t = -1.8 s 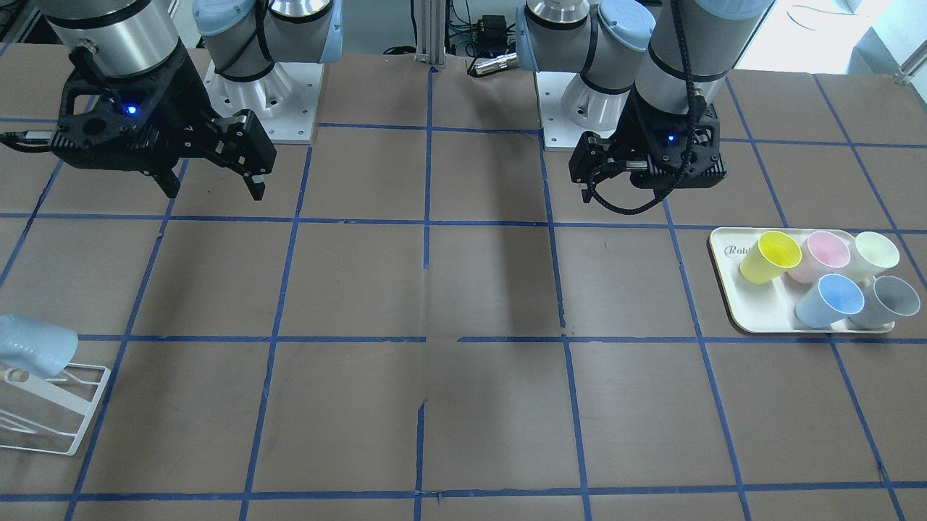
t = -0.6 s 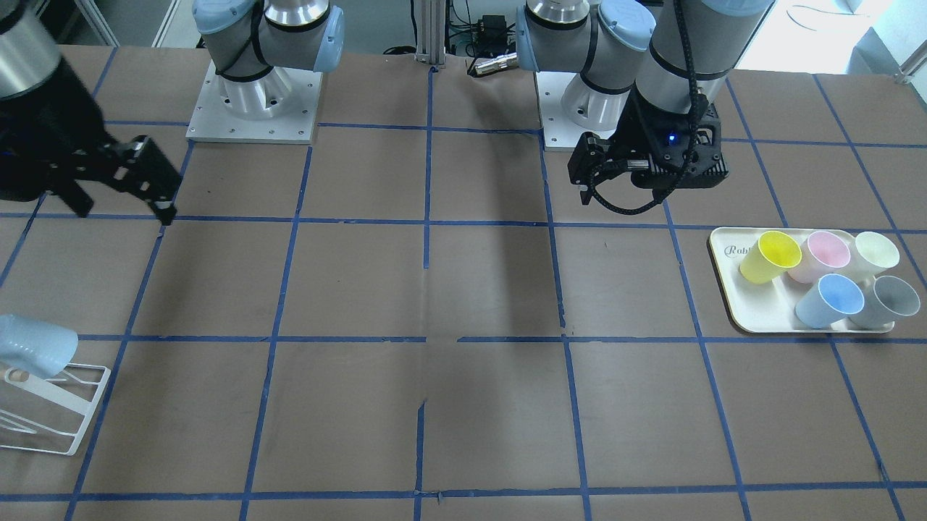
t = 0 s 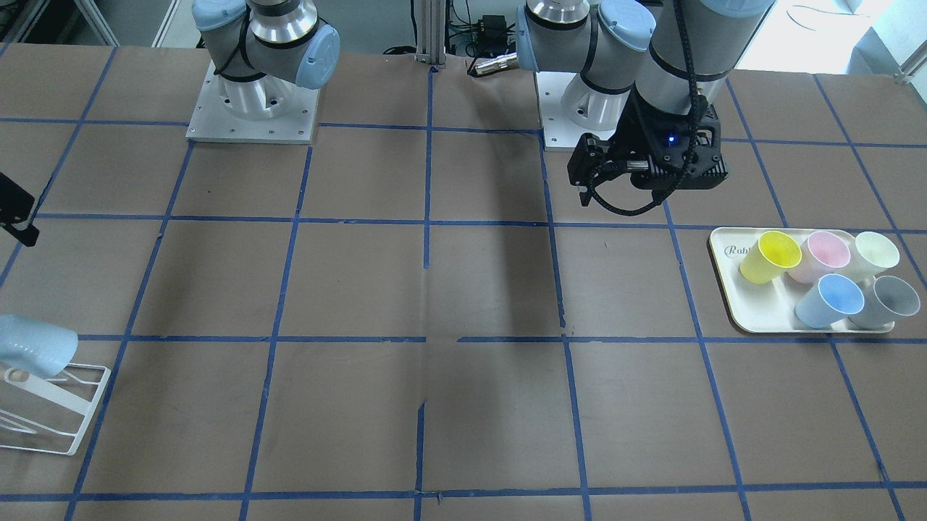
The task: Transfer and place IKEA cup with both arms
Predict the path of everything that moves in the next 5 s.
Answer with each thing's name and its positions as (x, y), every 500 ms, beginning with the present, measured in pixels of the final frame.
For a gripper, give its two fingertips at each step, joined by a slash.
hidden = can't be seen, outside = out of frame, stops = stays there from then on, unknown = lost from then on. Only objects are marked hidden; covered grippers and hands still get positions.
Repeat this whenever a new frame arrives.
light blue cup: (35, 346) (35, 346) (35, 346) (35, 346) (35, 346) (35, 347) (33, 350) (31, 352) (25, 337) (14, 304) (3, 271)
robot's right gripper: (32, 242)/outside (21, 286)/outside (34, 311)/outside (35, 320)/outside (36, 321)/outside (48, 328)/outside (53, 331)/outside (48, 336)/(0, 358) (41, 334)/outside (22, 315)/outside (4, 254)/outside

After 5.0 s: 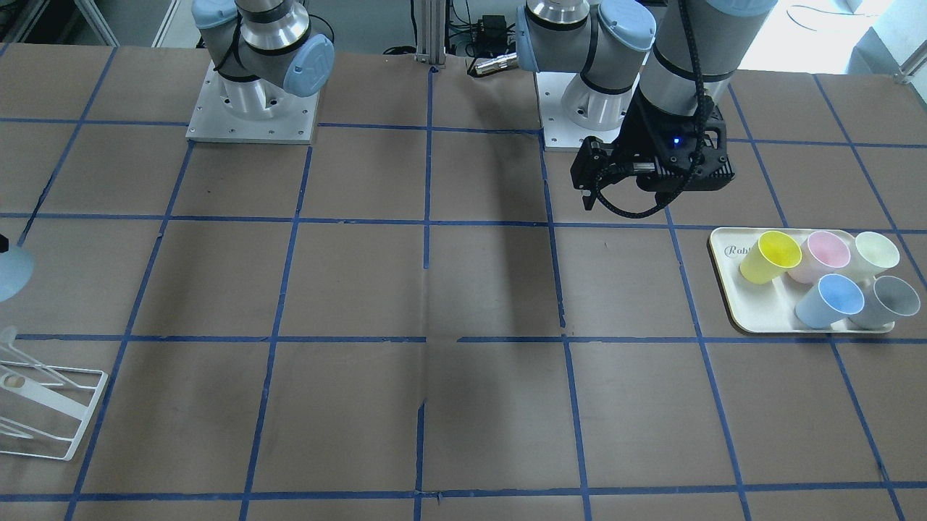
light blue cup: (3, 271) (77, 219) (159, 167) (239, 129) (319, 91) (378, 62) (384, 57) (383, 52) (383, 48) stops
robot's left gripper: (655, 203)/(590, 205) (636, 216)/(575, 213) (580, 210)/(527, 191) (539, 184)/(507, 151) (480, 107)/(473, 57) (427, 52)/outside (414, 24)/outside (405, 28)/outside (402, 41)/outside (393, 34)/outside (384, 15)/(383, 12)
robot's right gripper: (5, 253)/outside (80, 196)/(36, 227) (176, 137)/(155, 185) (284, 81)/(272, 145) (364, 37)/(354, 110) (383, 21)/(374, 97) (385, 20)/(376, 96) (385, 17)/(376, 93) (385, 11)/(375, 88) (385, 2)/(375, 79) outside/(374, 76)

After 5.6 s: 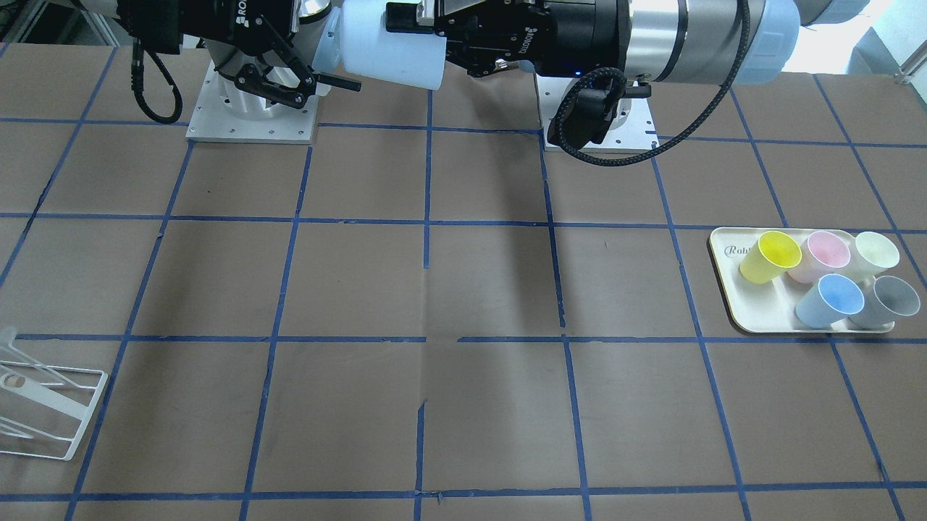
light blue cup: (390, 46) (451, 130) (522, 199) (611, 237) (691, 261) (766, 276) (783, 293) (789, 300) (786, 299) stops
robot's left gripper: (387, 22)/(386, 19) (437, 116)/(436, 114) (501, 203)/(499, 203) (582, 241)/(580, 241) (682, 253)/(679, 252) (746, 271)/(744, 270) (767, 293)/(764, 293) (772, 296)/(770, 296) (770, 298)/(768, 298) (783, 299)/(755, 295) (808, 280)/(756, 273)
robot's right gripper: outside/(362, 83) (351, 44)/(322, 119) (274, 125)/(218, 162) (230, 194)/(161, 195) (252, 225)/(180, 220) stops

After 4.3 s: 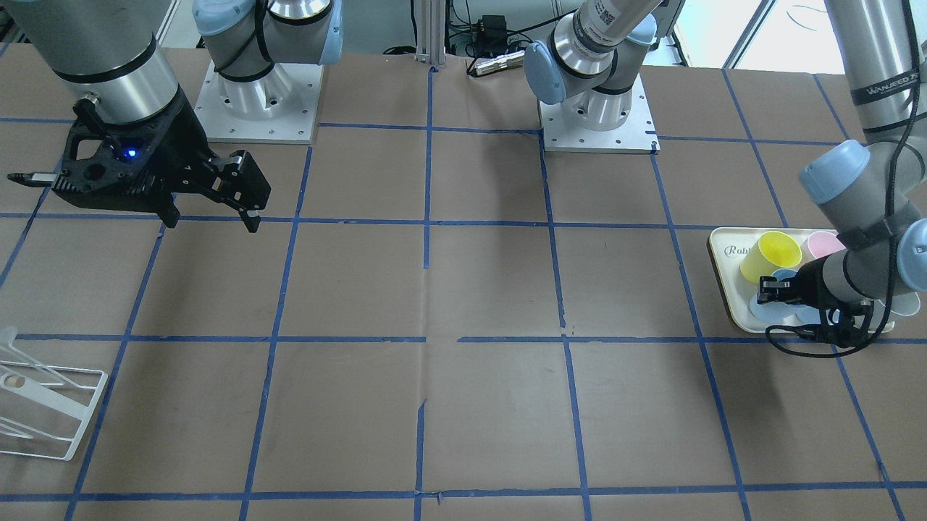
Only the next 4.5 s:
robot's left gripper: (774, 300)/(759, 298) (801, 289)/(752, 282) (811, 265)/(753, 256) (733, 217)/(666, 213) (659, 184)/(593, 177) (659, 178)/(593, 170) stops

